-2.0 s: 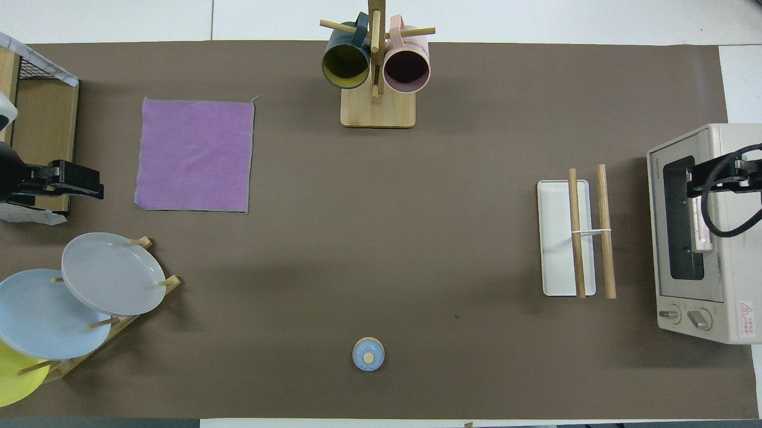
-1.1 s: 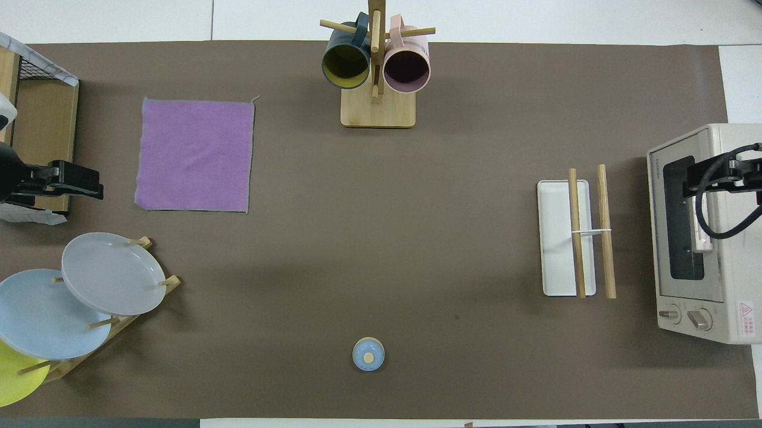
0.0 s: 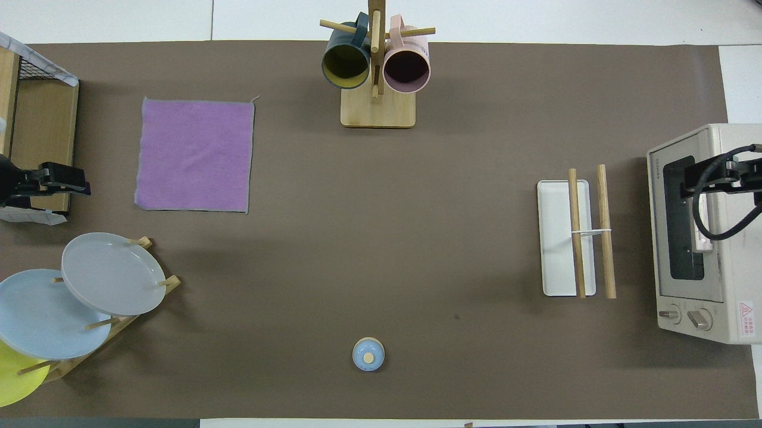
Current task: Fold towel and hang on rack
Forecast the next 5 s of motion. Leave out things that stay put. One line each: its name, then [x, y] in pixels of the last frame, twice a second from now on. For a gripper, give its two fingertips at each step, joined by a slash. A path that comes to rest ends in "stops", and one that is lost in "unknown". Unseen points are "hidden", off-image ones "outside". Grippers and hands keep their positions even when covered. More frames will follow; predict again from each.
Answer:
purple and grey towel: [195, 156] [195, 156] [195, 156] [195, 156] [195, 156] [195, 156] [195, 156] [197, 155] [207, 154] [223, 156] [226, 159]
robot's left gripper: [105, 186]/[57, 200] [137, 175]/[98, 192] [148, 183]/[112, 199] [150, 187]/[126, 200] [144, 191]/[129, 199] [136, 196]/[135, 196] [137, 198]/[136, 198] [135, 190]/[135, 191] [194, 176]/[194, 176] [243, 200]/[243, 200] [248, 192]/[221, 192]

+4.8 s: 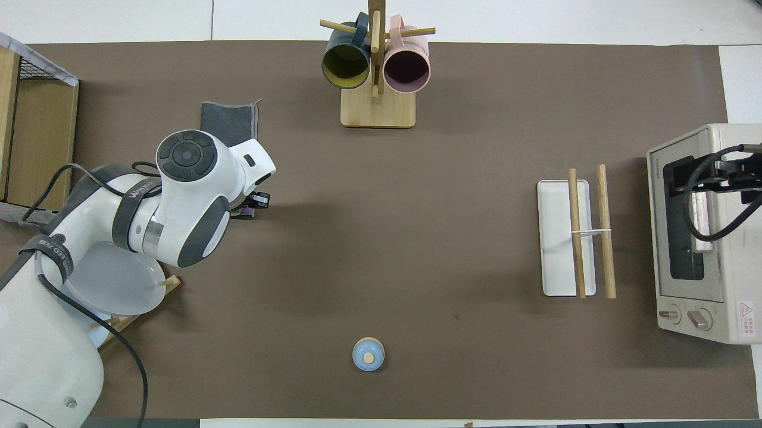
purple and grey towel: [226, 159] [226, 159] [226, 159] [226, 159] [226, 159] [226, 159] [227, 159] [226, 156] [234, 152] [275, 155] [331, 168]
robot's left gripper: [248, 202]/[235, 200] [221, 173]/[180, 178] [207, 171]/[171, 177] [216, 174]/[187, 179] [217, 176]/[196, 180] [216, 177]/[197, 181] [211, 184]/[205, 185] [205, 174]/[204, 174] [210, 148]/[209, 149] [258, 137]/[257, 138] [326, 140]/[327, 141]
robot's right gripper: [742, 195]/[675, 189] [742, 195]/[675, 189] [742, 195]/[675, 189] [742, 195]/[675, 189] [742, 195]/[675, 189] [742, 196]/[674, 190] [735, 192]/[668, 186] [725, 192]/[661, 185] [685, 185]/[632, 162] [578, 187]/[556, 133] [476, 187]/[479, 122]

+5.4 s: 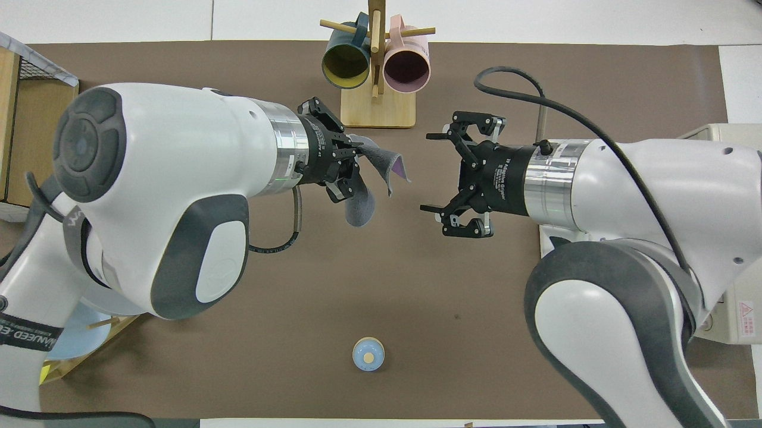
purple and grey towel: [371, 177] [374, 181] [375, 183] [373, 182] [373, 181] [385, 177] [417, 196] [530, 228] [599, 222] [601, 223] [588, 226]
robot's left gripper: [359, 149]/[359, 150] [363, 155]/[363, 156] [364, 153]/[365, 155] [364, 153]/[365, 154] [364, 154]/[364, 155] [343, 131]/[359, 172] [271, 92]/[274, 153] [202, 106]/[176, 155] [143, 145]/[94, 168] [97, 180]/[37, 192] [90, 206]/[24, 210]
robot's right gripper: [425, 203]/[430, 139] [400, 195]/[408, 135] [384, 200]/[390, 142] [383, 173]/[385, 154] [384, 164]/[384, 162] [390, 179]/[390, 178] [482, 194]/[481, 194] [588, 210]/[587, 210] [648, 213]/[647, 212] [653, 218]/[652, 218] [681, 221]/[649, 215]

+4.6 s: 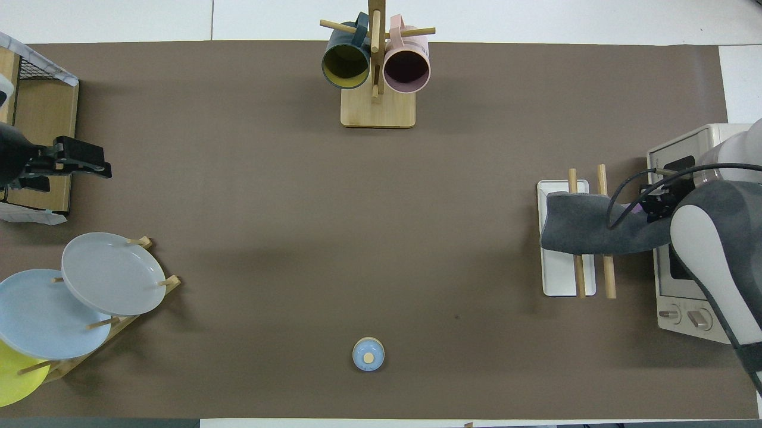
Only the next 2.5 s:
purple and grey towel: [601, 224] [582, 227] stops
robot's left gripper: [87, 192]/[24, 202] [96, 206]/[30, 210] [86, 201]/[19, 206] stops
robot's right gripper: [658, 219]/[657, 218] [688, 219]/[644, 211] [731, 203]/[668, 192] [756, 197]/[682, 188] [759, 199]/[689, 187] [752, 193]/[681, 185]

